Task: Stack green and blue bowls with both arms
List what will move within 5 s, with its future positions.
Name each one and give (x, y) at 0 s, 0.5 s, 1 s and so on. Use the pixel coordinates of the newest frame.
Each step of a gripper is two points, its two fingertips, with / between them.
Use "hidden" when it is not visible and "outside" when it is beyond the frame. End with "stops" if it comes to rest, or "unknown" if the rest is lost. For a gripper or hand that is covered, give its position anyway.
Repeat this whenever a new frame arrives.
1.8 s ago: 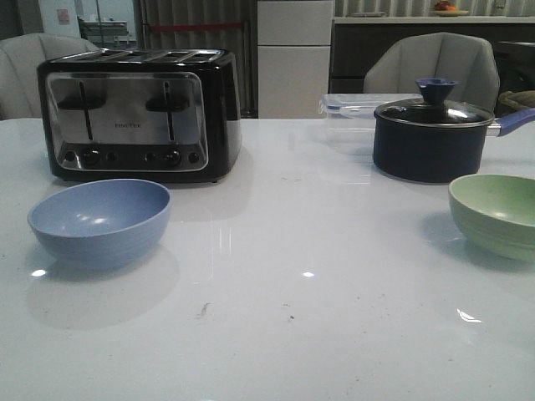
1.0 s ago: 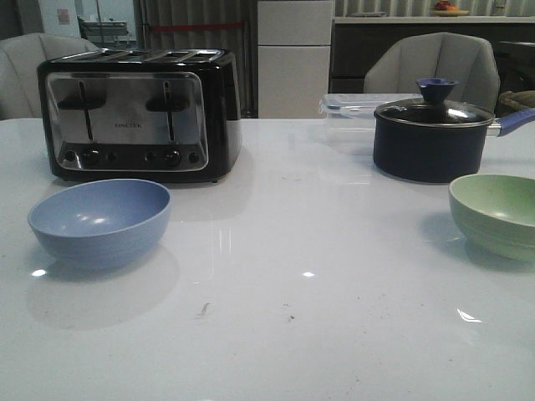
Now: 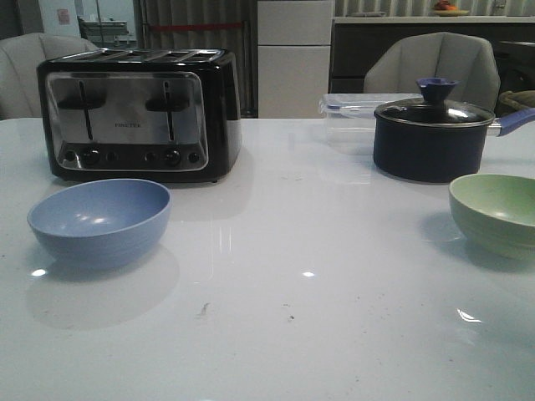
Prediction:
green bowl: (513, 217) (513, 217) (513, 217) (513, 217) (507, 202) (433, 195) (291, 218) (275, 259) stops
robot's left gripper: outside outside outside outside outside outside outside outside outside outside outside/(33, 188)
robot's right gripper: outside outside outside outside outside (489, 143)/(509, 143) (330, 201)/(347, 200) (315, 228)/(347, 222) (356, 94)/(396, 90) (495, 77)/outside (497, 78)/outside

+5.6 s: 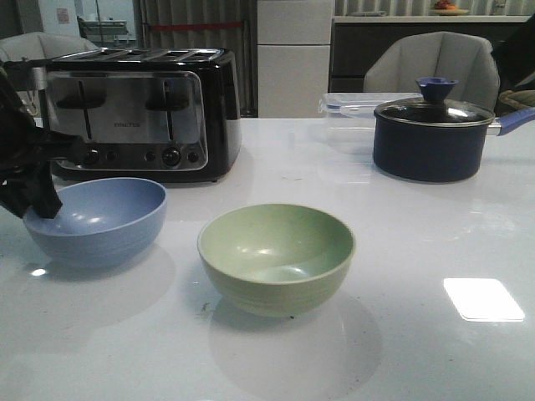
blue bowl: (95, 222) (111, 186) (242, 160) (262, 205) (278, 240) stops
robot's left gripper: (39, 221)/(55, 222) (60, 171)/(71, 171) (188, 144)/(198, 145) (220, 219)/(235, 221) (189, 137)/(221, 141) outside/(28, 68) outside outside outside outside outside
robot's right gripper: (498, 78)/outside (498, 78)/outside (498, 78)/outside (498, 79)/outside (499, 80)/outside (499, 80)/outside (502, 97)/outside (517, 95)/outside stops

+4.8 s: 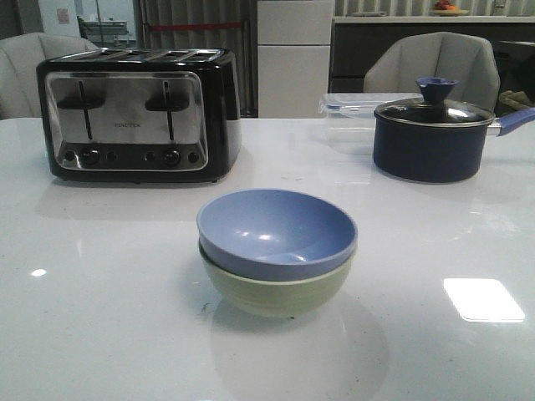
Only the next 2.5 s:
robot's right gripper: (517, 95)/outside (517, 95)/outside (517, 95)/outside outside outside outside

